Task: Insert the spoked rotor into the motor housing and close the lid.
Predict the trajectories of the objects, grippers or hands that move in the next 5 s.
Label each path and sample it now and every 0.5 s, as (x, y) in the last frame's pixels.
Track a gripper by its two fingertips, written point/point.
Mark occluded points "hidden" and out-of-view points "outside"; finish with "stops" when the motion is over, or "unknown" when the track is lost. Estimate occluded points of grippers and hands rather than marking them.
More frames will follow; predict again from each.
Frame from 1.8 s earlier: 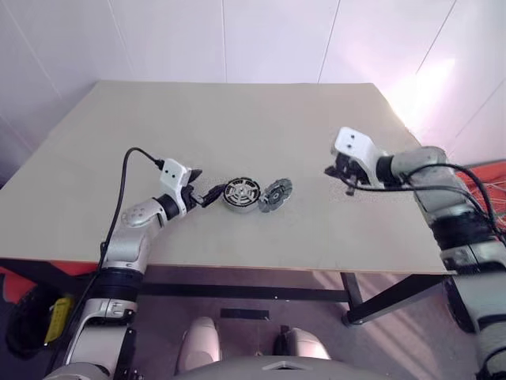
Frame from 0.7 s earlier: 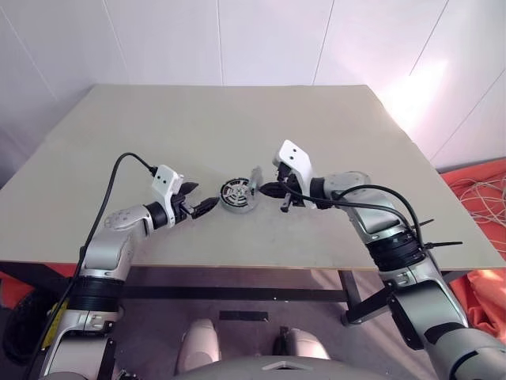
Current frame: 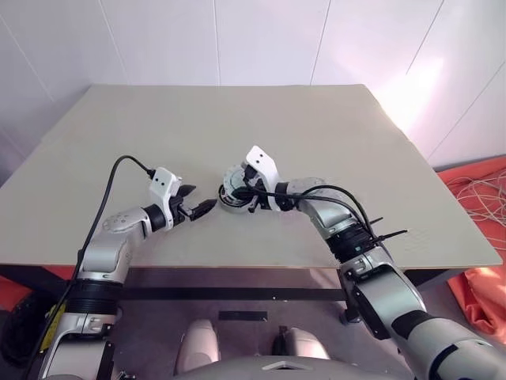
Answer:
round grey lid: (239, 184) (239, 185) (237, 186) (236, 189) (236, 192) (236, 191) (235, 190) (234, 191) stops
left gripper: (217, 199)/(197, 186) (217, 198)/(197, 185) (208, 190)/(187, 179) (198, 185)/(176, 175) stops
right gripper: (232, 194)/(235, 191) (227, 170)/(230, 167) (232, 171)/(235, 168) (234, 179)/(237, 177) (235, 185)/(239, 182) (235, 187)/(241, 179) (229, 188)/(243, 172) (223, 194)/(240, 173) (220, 197)/(236, 177) stops

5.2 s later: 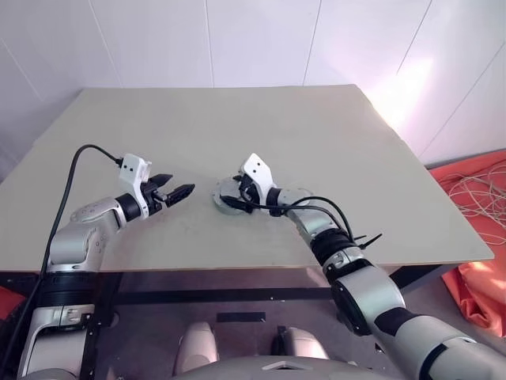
left gripper: (195, 184)/(173, 175) (222, 188)/(208, 184) (222, 186)/(217, 185) (223, 190)/(219, 189) (224, 191)/(220, 191) (225, 191)/(221, 191) (227, 191)/(222, 192) (228, 191)/(223, 193) (226, 194)/(221, 196) (225, 193)/(221, 195) (221, 192)/(217, 195)
right gripper: (220, 197)/(232, 177) (221, 197)/(233, 178) (221, 197)/(233, 178) (222, 197)/(235, 178) (223, 197)/(237, 178) (227, 198)/(242, 180) (239, 197)/(251, 187) (251, 196)/(260, 195) (254, 192)/(270, 203) (241, 191)/(256, 203) (232, 187)/(247, 203)

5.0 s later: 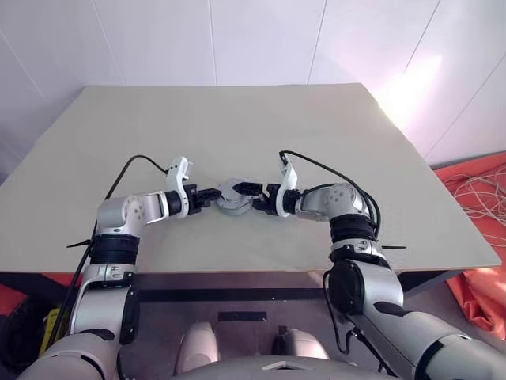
round grey motor housing: (235, 198) (236, 196) (235, 192) (235, 189) (232, 169) (228, 149) (226, 142) (216, 154) (215, 155) (212, 155) (205, 156)
round grey lid: (235, 193) (236, 191) (235, 187) (235, 184) (232, 164) (228, 144) (226, 137) (216, 149) (215, 150) (212, 150) (205, 151)
left gripper: (221, 192)/(217, 195) (221, 191)/(217, 194) (220, 191)/(216, 194) (221, 188)/(217, 192) (210, 169)/(207, 176) (200, 149)/(196, 160) (196, 137)/(198, 154) (202, 131)/(203, 159) (209, 135)/(206, 162) (205, 140)/(202, 161) (198, 140)/(195, 161)
right gripper: (232, 187)/(247, 203) (222, 185)/(240, 203) (228, 185)/(241, 199) (229, 182)/(242, 196) (227, 161)/(238, 177) (225, 139)/(235, 159) (223, 132)/(232, 153) (213, 144)/(225, 164) (211, 145)/(224, 166) (218, 143)/(231, 162) (229, 139)/(244, 157)

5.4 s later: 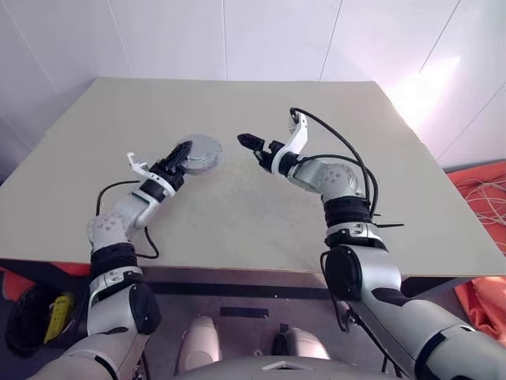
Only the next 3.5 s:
round grey motor housing: (200, 156) (168, 163) (147, 175) (135, 181) (130, 183) (135, 179) (140, 177) (141, 178)
round grey lid: (200, 151) (168, 158) (147, 171) (134, 177) (129, 179) (134, 175) (139, 173) (140, 174)
left gripper: (192, 141)/(190, 161) (163, 149)/(163, 167) (140, 161)/(143, 178) (121, 165)/(127, 185) (77, 179)/(91, 195) (154, 165)/(150, 167) (224, 162)/(206, 153) (232, 173)/(214, 164)
right gripper: (237, 136)/(254, 153) (243, 138)/(259, 154) (246, 140)/(261, 156) (247, 140)/(261, 156) (245, 141)/(260, 157) (266, 155)/(284, 156) (293, 174)/(310, 159) (295, 181)/(312, 165)

